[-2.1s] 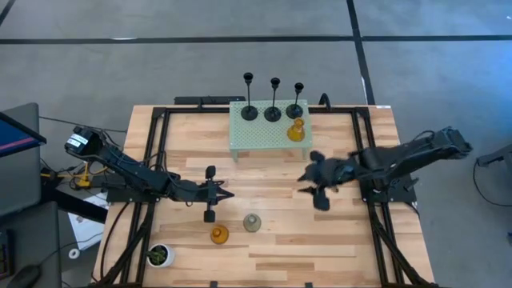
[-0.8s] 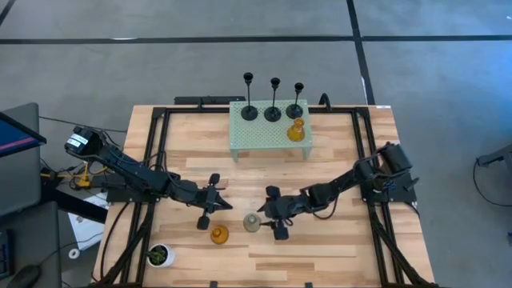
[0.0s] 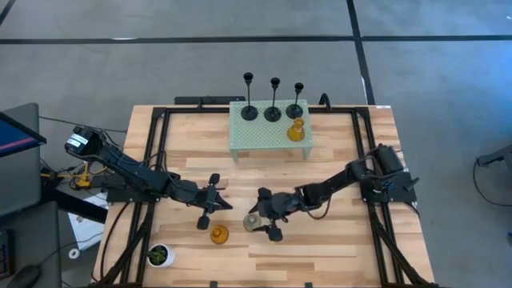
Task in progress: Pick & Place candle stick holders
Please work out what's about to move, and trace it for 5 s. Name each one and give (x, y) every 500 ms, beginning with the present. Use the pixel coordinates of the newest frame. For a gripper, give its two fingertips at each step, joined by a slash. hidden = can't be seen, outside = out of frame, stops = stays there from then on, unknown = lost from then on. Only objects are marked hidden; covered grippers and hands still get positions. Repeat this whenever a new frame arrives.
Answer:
gray-green glass candle holder: (252, 222) (252, 222) (255, 215) (260, 184) (266, 148) (268, 135) (270, 130) (270, 130) (269, 131) (267, 133) (261, 144)
robot's right gripper: (252, 231)/(249, 214) (250, 227)/(247, 216) (252, 221)/(251, 214) (258, 184)/(258, 177) (263, 144)/(265, 138) (265, 131)/(268, 125) (266, 126)/(270, 121) (266, 127)/(270, 121) (266, 127)/(269, 121) (264, 130)/(267, 124) (258, 142)/(261, 136)

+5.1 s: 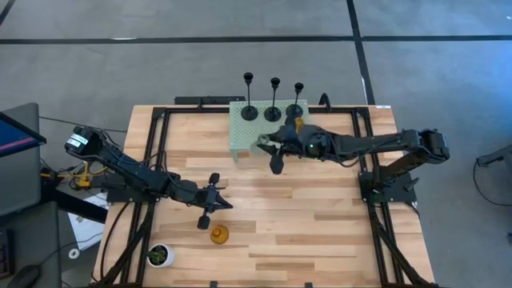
gray-green glass candle holder: (260, 146) (252, 134) (251, 133) (250, 132) (250, 132) (250, 132) (250, 132) (256, 127) (257, 126) (258, 126) (263, 128)
robot's left gripper: (232, 207)/(232, 207) (232, 207)/(232, 207) (232, 207)/(232, 207) (233, 204)/(233, 205) (234, 163)/(234, 163) (235, 147)/(235, 147) (243, 137)/(243, 137) (249, 124)/(249, 124) (252, 125)/(252, 125) (252, 119)/(252, 119) (260, 123)/(260, 123)
robot's right gripper: (258, 144)/(261, 138) (249, 129)/(252, 123) (246, 129)/(250, 123) (249, 126)/(257, 113) (278, 143)/(278, 142) (280, 160)/(280, 160) (288, 168)/(288, 168) (299, 173)/(299, 173) stops

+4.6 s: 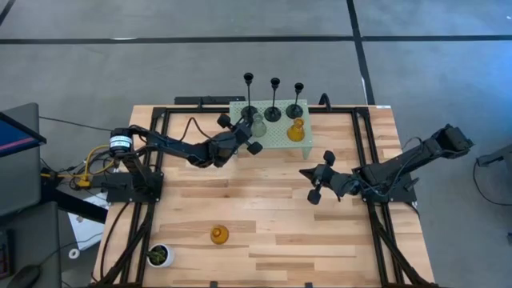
gray-green glass candle holder: (258, 126) (264, 129) (266, 129) stops
robot's left gripper: (253, 119)/(253, 119) (260, 124)/(260, 124) (260, 123)/(260, 123) (263, 126)/(263, 126) (266, 129)/(266, 129) (265, 135)/(265, 135) (241, 165)/(241, 165) (216, 196)/(216, 196) (203, 218)/(203, 218) (205, 214)/(204, 215) (208, 212)/(204, 218)

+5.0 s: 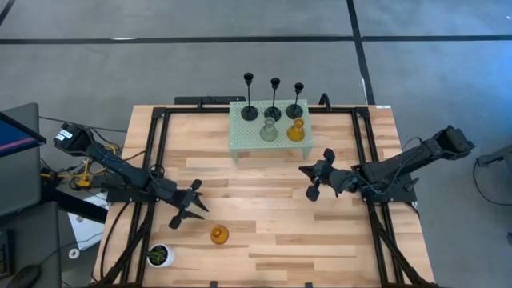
amber glass candle holder: (219, 234) (219, 234) (223, 236) (225, 238) (226, 238) (227, 238) (231, 239) (234, 238) (235, 236) (237, 220) (247, 181)
robot's left gripper: (208, 212)/(204, 218) (211, 216)/(203, 227) (221, 223)/(214, 233) (229, 232)/(220, 243) (231, 232)/(221, 244) (231, 231)/(223, 242) (239, 236)/(231, 247) (240, 237)/(233, 247) (241, 235)/(237, 242) (242, 221)/(241, 228) (251, 184)/(251, 191)

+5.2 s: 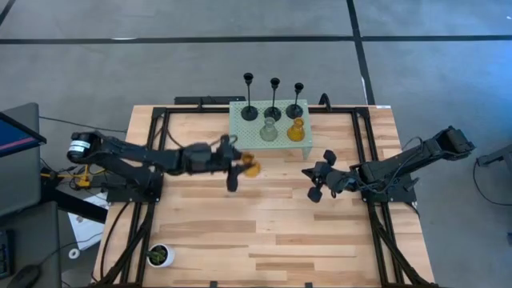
amber glass candle holder: (250, 165) (246, 132) stops
robot's left gripper: (254, 158)/(255, 165) (247, 120)/(250, 126) (247, 122)/(251, 127) (249, 122)/(253, 127) (248, 121)/(253, 128) (247, 120)/(254, 128) (245, 118)/(254, 130) (231, 126)/(239, 140) (229, 155)/(231, 163) (235, 172)/(235, 172) (239, 168)/(239, 168)

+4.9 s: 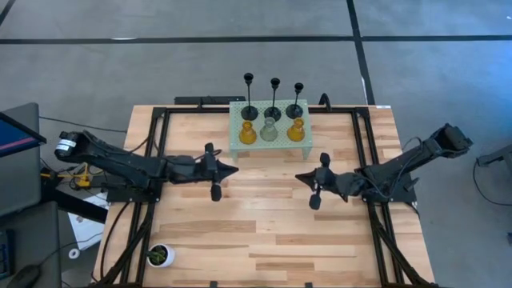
robot's left gripper: (238, 169)/(238, 169) (243, 154)/(243, 154) (256, 128)/(256, 129) (268, 122)/(268, 122) (269, 125)/(269, 125) (264, 114)/(264, 114) (264, 115)/(264, 115) (266, 118)/(266, 118) (264, 120)/(264, 120) (251, 142)/(251, 142) (239, 174)/(239, 174)

